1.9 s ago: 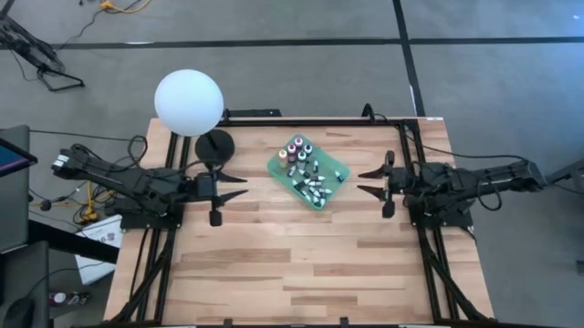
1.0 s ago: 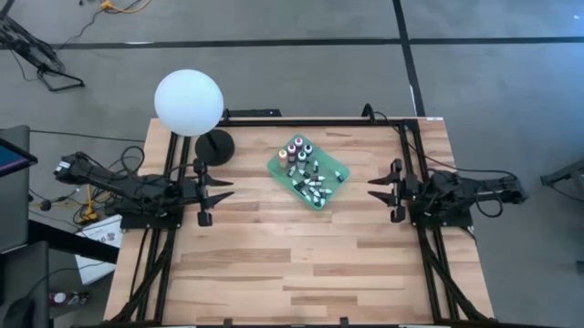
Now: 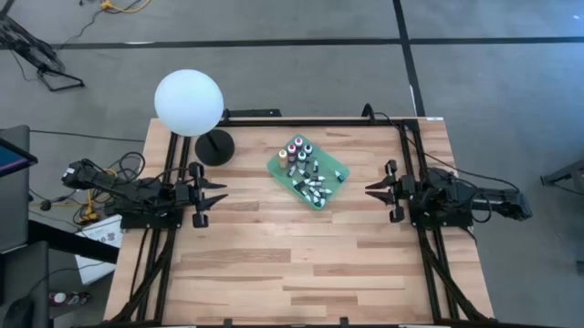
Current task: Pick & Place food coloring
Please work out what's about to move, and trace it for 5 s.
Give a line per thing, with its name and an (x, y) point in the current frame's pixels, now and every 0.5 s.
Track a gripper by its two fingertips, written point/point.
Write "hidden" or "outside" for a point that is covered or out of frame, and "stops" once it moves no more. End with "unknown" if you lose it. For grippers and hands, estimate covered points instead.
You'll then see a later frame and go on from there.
robot's left gripper: (228, 187)/(228, 194) (229, 188)/(230, 196) (230, 190)/(230, 197) (231, 191)/(231, 198) (229, 191)/(229, 198) (228, 182)/(229, 189) (224, 183)/(224, 191) (225, 192)/(225, 200) (225, 203)/(224, 210) (228, 204)/(226, 212) (229, 199)/(228, 206)

